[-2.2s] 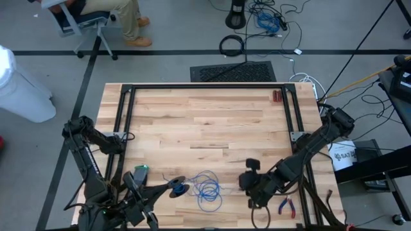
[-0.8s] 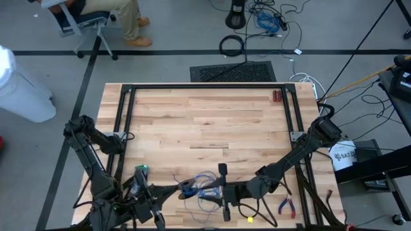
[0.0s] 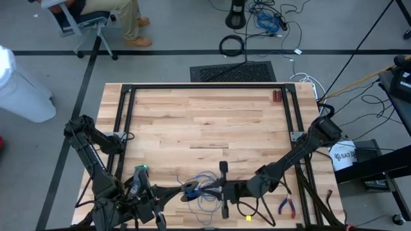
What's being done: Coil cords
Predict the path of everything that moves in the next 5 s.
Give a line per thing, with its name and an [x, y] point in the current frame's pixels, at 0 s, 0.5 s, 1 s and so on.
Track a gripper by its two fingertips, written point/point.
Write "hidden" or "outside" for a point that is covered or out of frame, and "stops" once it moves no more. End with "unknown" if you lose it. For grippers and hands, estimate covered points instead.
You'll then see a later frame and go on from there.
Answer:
black wire spool: [190, 191] [194, 182] [197, 173] [198, 170] [196, 172] [195, 173] [195, 174] [195, 176] [196, 180] [196, 181] [194, 174]
robot's left gripper: [181, 189]/[181, 189] [182, 187]/[182, 187] [188, 173]/[188, 174] [192, 162]/[192, 162] [183, 155]/[183, 155] [187, 170]/[187, 170] [185, 174]/[185, 174] [186, 172]/[186, 172] [188, 178]/[188, 178] stops
robot's right gripper: [199, 189]/[199, 189] [217, 175]/[217, 175] [217, 185]/[217, 185] [204, 179]/[204, 179] [206, 163]/[206, 163] [209, 153]/[209, 153] [218, 165]/[218, 162] [213, 184]/[212, 180] [203, 183]/[203, 176] [201, 183]/[200, 175] [202, 173]/[202, 173]

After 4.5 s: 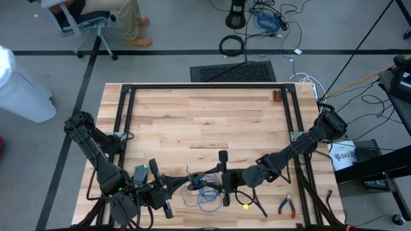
black wire spool: [196, 181] [194, 174] [191, 167] [189, 156] [194, 153] [195, 171] [190, 175] [187, 172] [189, 163] [191, 156] [193, 156]
robot's left gripper: [188, 178]/[188, 179] [188, 179]/[188, 179] [182, 166]/[182, 166] [181, 157]/[181, 157] [186, 154]/[186, 155] [186, 171]/[187, 171] [182, 180]/[182, 180] [178, 173]/[178, 173] [182, 162]/[182, 163] [184, 157]/[184, 157] [185, 156]/[185, 156]
robot's right gripper: [201, 183]/[200, 175] [202, 173]/[202, 173] [211, 177]/[211, 177] [206, 185]/[206, 185] [198, 184]/[198, 184] [207, 164]/[207, 164] [220, 160]/[220, 160] [234, 175]/[234, 175] [225, 186]/[225, 186] [208, 185]/[208, 185] [196, 182]/[196, 182]

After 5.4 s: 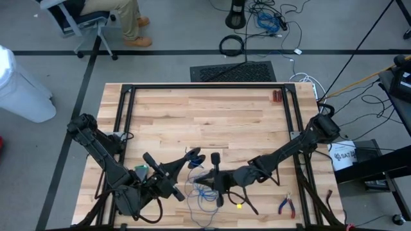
black wire spool: [195, 158] [195, 148] [198, 150] [201, 156] [199, 170] [191, 175] [187, 171] [189, 169] [190, 171] stops
thin blue wire: [203, 189] [204, 188] [203, 189] [203, 190] [204, 191] [206, 185] [209, 178] [209, 179] [207, 183] stops
robot's left gripper: [186, 158]/[186, 158] [187, 148]/[187, 148] [191, 149]/[191, 149] [189, 151]/[189, 151] [189, 170]/[189, 170] [178, 174]/[178, 175] [179, 168]/[179, 169] [182, 170]/[182, 170] [182, 172]/[182, 172] stops
robot's right gripper: [194, 181]/[194, 181] [195, 189]/[195, 189] [192, 187]/[192, 187] [192, 188]/[192, 188] [191, 169]/[191, 169] [209, 152]/[209, 152] [239, 119]/[239, 119] [237, 141]/[238, 135] [217, 170]/[217, 164] [197, 181]/[197, 174] [196, 180]/[195, 173]

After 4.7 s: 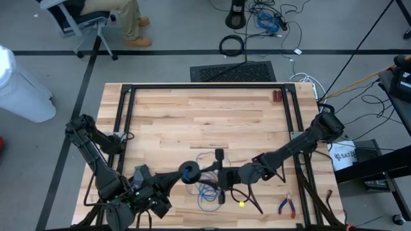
black wire spool: [190, 172] [191, 172] [193, 171] [193, 173] [192, 174] [192, 174] [195, 167] [198, 155] [197, 158] [198, 160] [201, 167]
robot's left gripper: [183, 173]/[183, 173] [184, 174]/[184, 174] [186, 171]/[187, 172] [185, 174]/[185, 174] [185, 175]/[185, 175] [185, 174]/[185, 174] [189, 167]/[189, 167] [191, 155]/[191, 155] [190, 158]/[190, 158] [189, 160]/[189, 160] [193, 165]/[193, 165]
robot's right gripper: [196, 179]/[196, 172] [195, 179]/[195, 172] [194, 178]/[194, 178] [208, 177]/[208, 177] [220, 179]/[220, 179] [220, 182]/[220, 182] [218, 196]/[218, 196] [206, 200]/[206, 200] [198, 182]/[198, 182] [205, 171]/[205, 171] [213, 186]/[212, 183]

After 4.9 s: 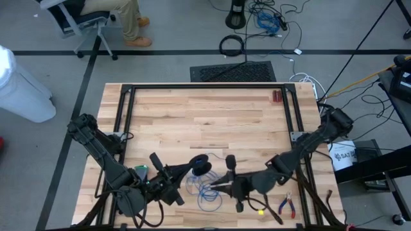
black wire spool: [200, 165] [206, 176] [210, 185] [213, 187] [214, 187] [214, 186] [213, 178] [214, 167] [216, 167] [219, 167] [224, 168]
robot's left gripper: [193, 165]/[193, 165] [199, 172]/[199, 172] [204, 182]/[204, 182] [207, 182]/[207, 182] [208, 183]/[208, 184] [207, 184]/[207, 184] [204, 177]/[205, 184] [199, 186]/[200, 193] [200, 180]/[201, 187] [204, 194]/[204, 202] [209, 176]/[211, 189]
robot's right gripper: [211, 187]/[210, 185] [223, 181]/[223, 176] [228, 183]/[228, 177] [224, 187]/[224, 181] [221, 187]/[221, 181] [217, 182]/[217, 182] [219, 172]/[219, 172] [220, 163]/[220, 163] [221, 161]/[221, 161] [226, 165]/[226, 165] [233, 167]/[233, 167]

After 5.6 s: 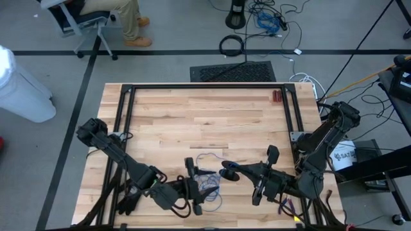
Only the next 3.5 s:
black wire spool: [230, 171] [231, 168] [230, 168] [228, 165] [226, 163] [225, 161] stops
robot's left gripper: [217, 172]/[220, 186] [216, 175]/[218, 187] [216, 178]/[216, 178] [217, 187]/[217, 187] [225, 185]/[225, 186] [232, 181]/[232, 181] [235, 182]/[235, 183] [236, 182]/[236, 182]
robot's right gripper: [237, 167]/[237, 167] [238, 164]/[238, 164] [238, 165]/[238, 165] [236, 162]/[236, 162] [232, 159]/[232, 159] stops

